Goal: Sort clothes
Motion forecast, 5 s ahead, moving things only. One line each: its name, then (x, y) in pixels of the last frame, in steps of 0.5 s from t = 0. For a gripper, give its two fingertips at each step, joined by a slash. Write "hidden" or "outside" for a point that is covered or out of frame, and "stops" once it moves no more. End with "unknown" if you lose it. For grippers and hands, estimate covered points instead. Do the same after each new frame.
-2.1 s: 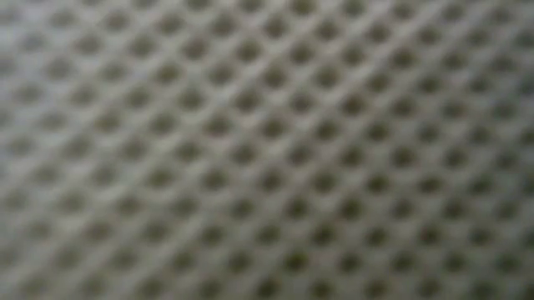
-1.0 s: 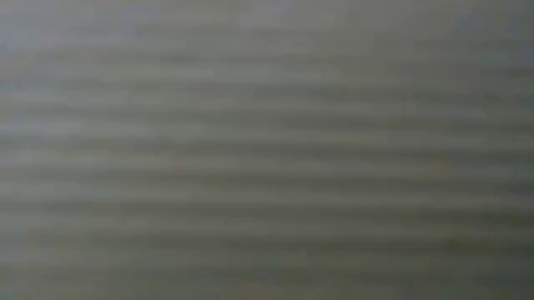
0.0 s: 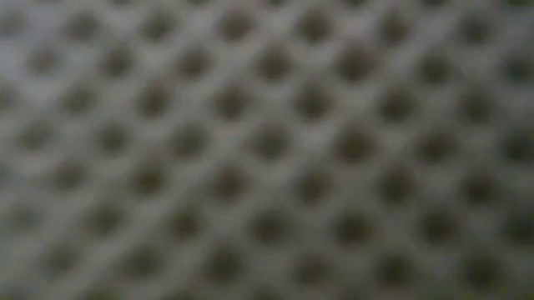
beige fabric storage bin: (250, 133) (258, 111) (265, 88) (234, 83) (199, 77) (157, 79) (147, 79) (158, 82) (163, 81) (190, 73) (235, 64)
blue plaid garment: hidden hidden hidden hidden (496, 83) (474, 43) (468, 50) (482, 73) (483, 68) (478, 87) (475, 135)

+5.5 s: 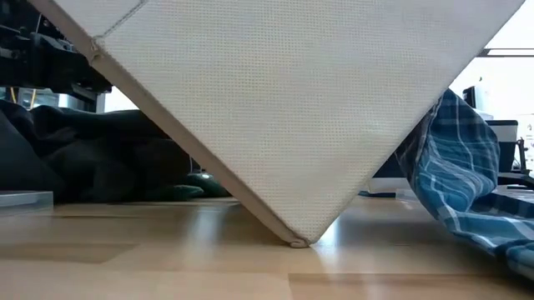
beige fabric storage bin: (279, 54) (422, 85) (303, 103) (229, 108) stops
blue plaid garment: (471, 183) hidden (488, 62) (455, 114) (455, 124) (455, 129) stops
left gripper: (133, 72)/(112, 89) (133, 72)/(112, 89) (133, 72)/(112, 89) (133, 72)/(112, 89) (133, 72)/(112, 89) (135, 61)/(114, 79) (138, 46)/(117, 63) outside outside outside outside

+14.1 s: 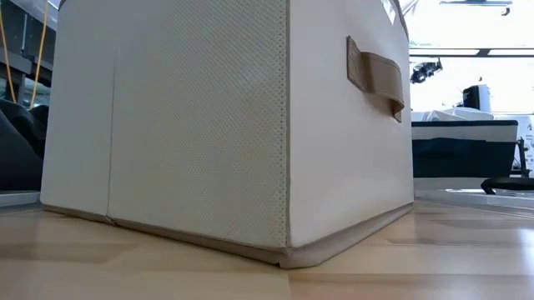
beige fabric storage bin: (229, 108) (229, 108) (229, 108) (229, 108) (229, 108) (229, 108) (229, 108) (229, 108) (227, 109) (229, 109) (244, 110)
dark gray garment: (88, 155) (88, 155) (88, 155) (88, 155) (86, 153) (80, 140) (79, 8) hidden hidden hidden hidden

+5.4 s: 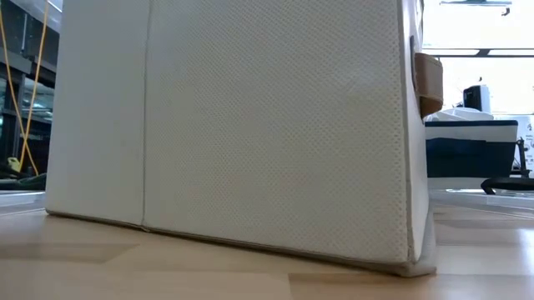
beige fabric storage bin: (244, 110) (244, 110) (244, 110) (244, 110) (244, 110) (244, 110) (244, 110) (243, 110) (243, 110) (242, 111) (229, 112)

